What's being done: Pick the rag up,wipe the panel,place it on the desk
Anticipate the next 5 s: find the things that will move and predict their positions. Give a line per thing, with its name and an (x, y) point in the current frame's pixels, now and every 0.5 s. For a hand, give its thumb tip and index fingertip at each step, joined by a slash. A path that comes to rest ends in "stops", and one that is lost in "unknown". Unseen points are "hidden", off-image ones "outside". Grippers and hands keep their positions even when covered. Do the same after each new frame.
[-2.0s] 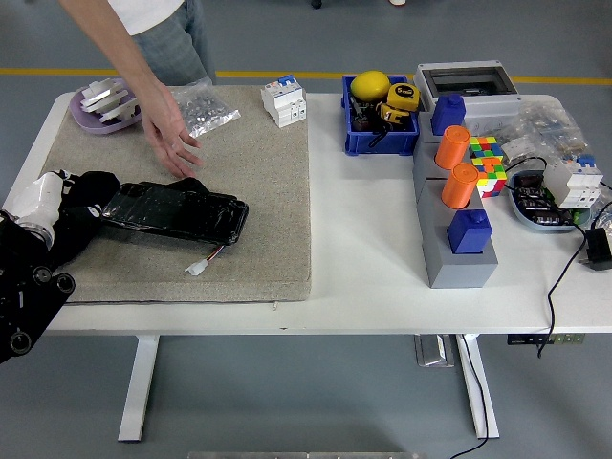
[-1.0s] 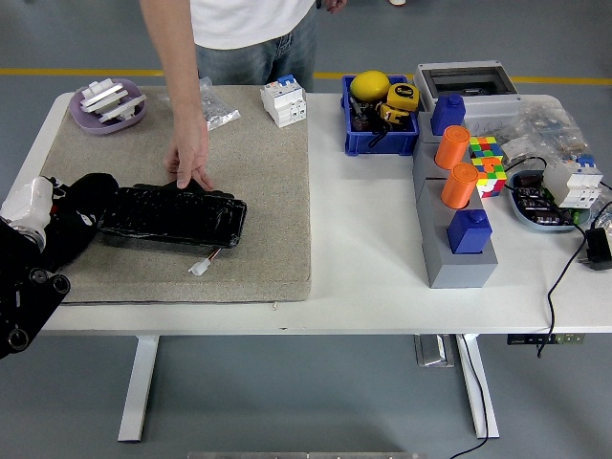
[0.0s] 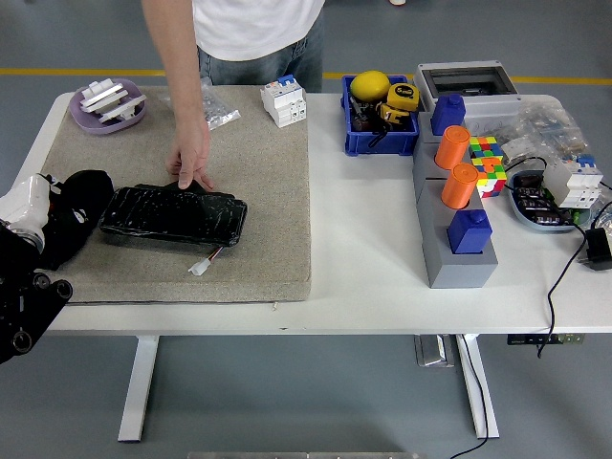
black rag: (74, 219) (69, 215) (79, 193) (110, 203) (172, 215) (220, 233) (216, 230) (171, 212) (124, 205) (117, 204) (154, 212)
white and black robot hand: (92, 208)/(74, 192) (86, 204)/(68, 188) (97, 184)/(77, 163) (126, 195)/(109, 175) (188, 212)/(178, 187) (238, 231)/(229, 204) (235, 228)/(225, 203) (186, 211)/(174, 186) (138, 201)/(124, 178) (131, 200)/(116, 176) (166, 208)/(155, 183)

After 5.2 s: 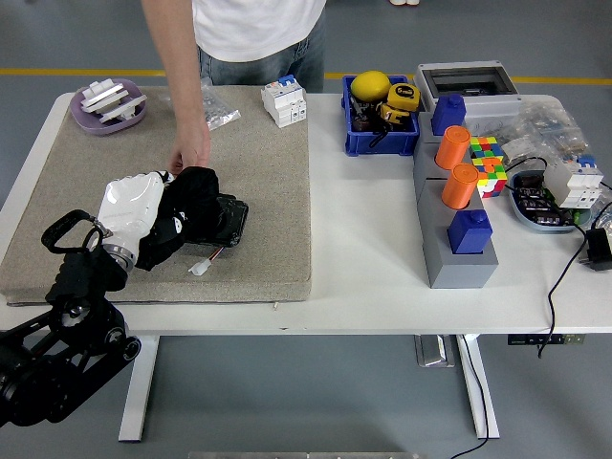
black rag: (177, 217) (211, 228) (207, 227) (175, 219) (135, 211) (127, 209) (148, 212) (207, 224) (215, 227) (179, 216) (136, 208)
white and black robot hand: (189, 214)/(181, 188) (226, 225)/(220, 199) (222, 225)/(215, 198) (189, 216)/(179, 191) (148, 207)/(136, 183) (141, 205)/(127, 181) (162, 207)/(149, 183) (222, 221)/(213, 194) (232, 225)/(224, 199) (194, 213)/(182, 188) (149, 203)/(134, 180)

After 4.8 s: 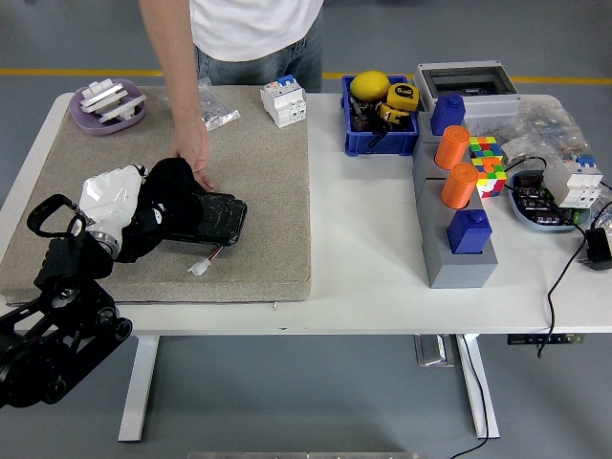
black rag: (155, 209) (107, 206) (73, 214) (62, 210) (67, 215) (74, 215) (64, 218) (55, 226) (53, 228) stops
white and black robot hand: (168, 206)/(156, 182) (121, 200)/(102, 177) (89, 208)/(68, 187) (77, 204)/(57, 183) (82, 210)/(67, 187) (89, 209)/(76, 186) (79, 213)/(68, 189) (70, 219)/(58, 195) (68, 221)/(58, 194) (70, 219)/(58, 173) (76, 211)/(65, 156)
person's right hand (image left): (185, 186)/(211, 189) (185, 186)/(211, 189) (185, 157)/(204, 161) (183, 11)/(170, 21) (76, 20)/(78, 32) outside outside outside outside outside outside

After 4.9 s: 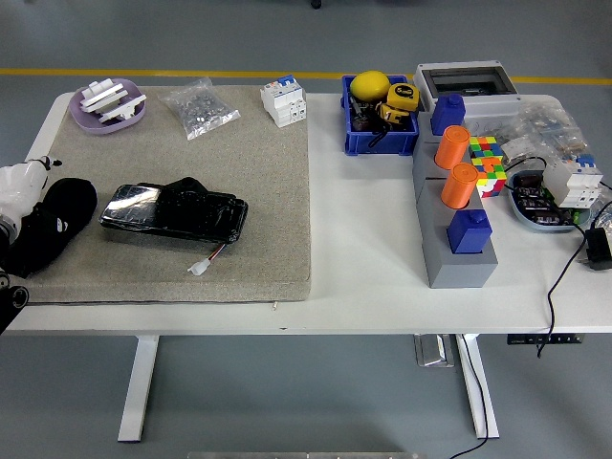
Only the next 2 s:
white and black robot hand: (73, 217)/(62, 163) (90, 188)/(77, 127) (132, 157)/(104, 114) (149, 141)/(121, 108) (148, 147)/(122, 118)

